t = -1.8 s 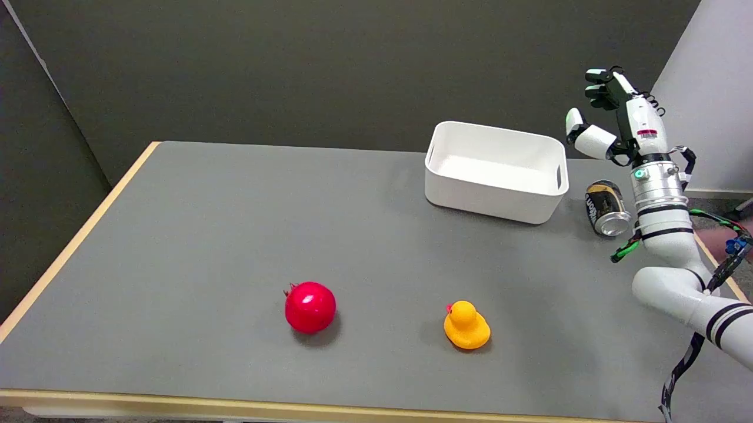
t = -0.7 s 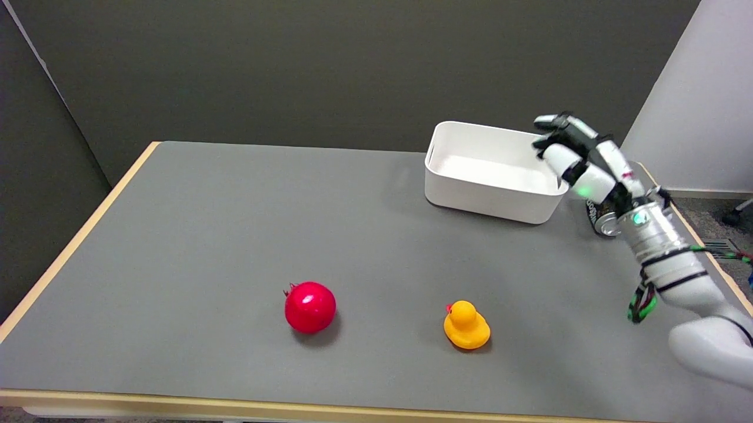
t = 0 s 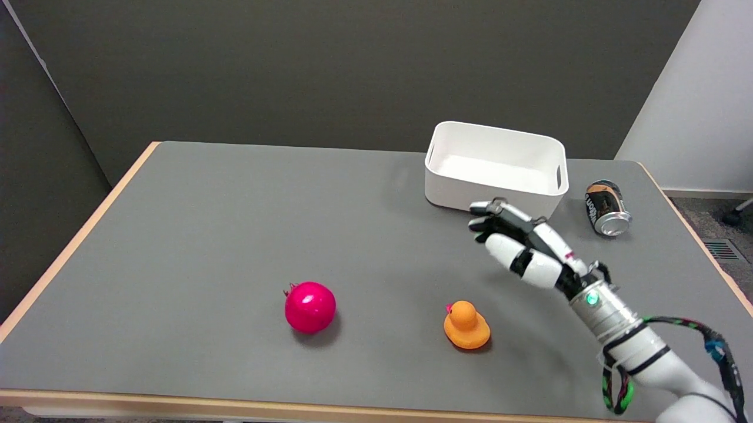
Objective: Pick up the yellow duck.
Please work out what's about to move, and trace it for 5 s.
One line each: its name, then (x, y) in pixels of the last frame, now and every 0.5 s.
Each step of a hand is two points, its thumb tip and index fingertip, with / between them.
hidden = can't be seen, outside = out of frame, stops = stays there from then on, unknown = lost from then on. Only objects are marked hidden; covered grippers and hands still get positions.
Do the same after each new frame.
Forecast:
yellow rubber duck: (467, 327) (467, 327) (467, 327) (467, 327) (467, 327) (467, 327) (467, 327) (467, 327) (469, 330) (471, 315) (473, 278)
five-fingered robot hand: (488, 239)/(471, 208) (477, 262)/(456, 228) (465, 286)/(442, 249) (459, 298)/(436, 258) (457, 303)/(438, 257) (455, 310)/(440, 257) (455, 316)/(439, 262) (455, 325)/(436, 271) (448, 328)/(448, 307) (448, 310)/(448, 296) (449, 269)/(448, 258)

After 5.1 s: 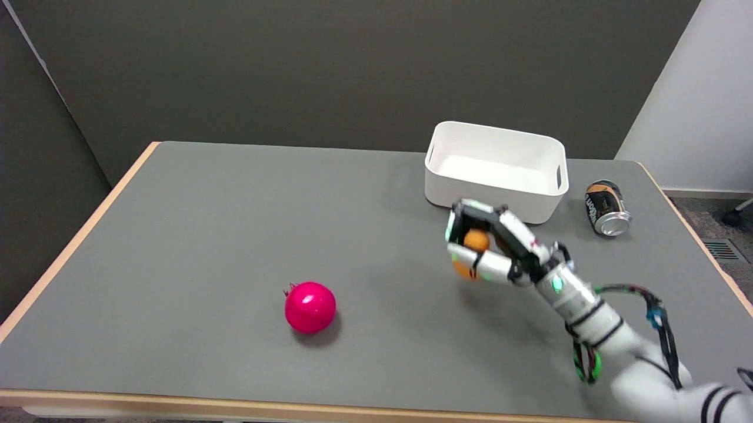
yellow rubber duck: (473, 256) (443, 222) (431, 214) (434, 218) stops
five-fingered robot hand: (449, 247)/(448, 236) (449, 149)/(447, 140) (453, 95)/(450, 85) (452, 90)/(449, 81) (451, 121)/(442, 66) (440, 176)/(416, 107) (425, 224)/(394, 158) (428, 245)/(395, 187) (430, 252)/(399, 199) (427, 244)/(397, 202) (425, 238)/(397, 204)

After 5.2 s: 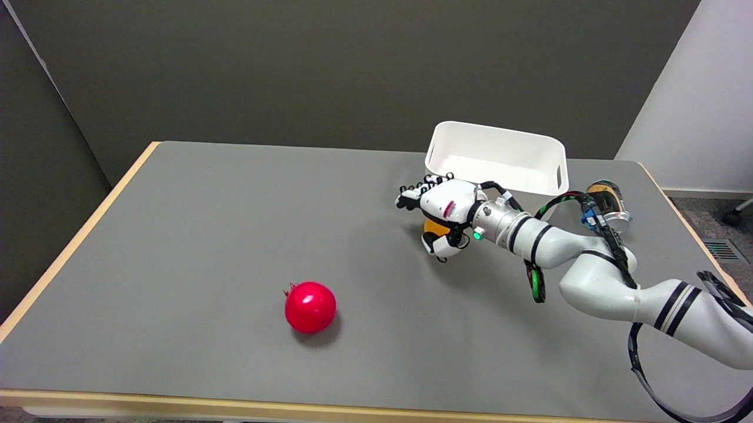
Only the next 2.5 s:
five-fingered robot hand: (425, 236)/(398, 204) (430, 240)/(404, 205) (436, 243)/(410, 205) (440, 247)/(418, 207) (441, 254)/(428, 215) (442, 255)/(429, 217)

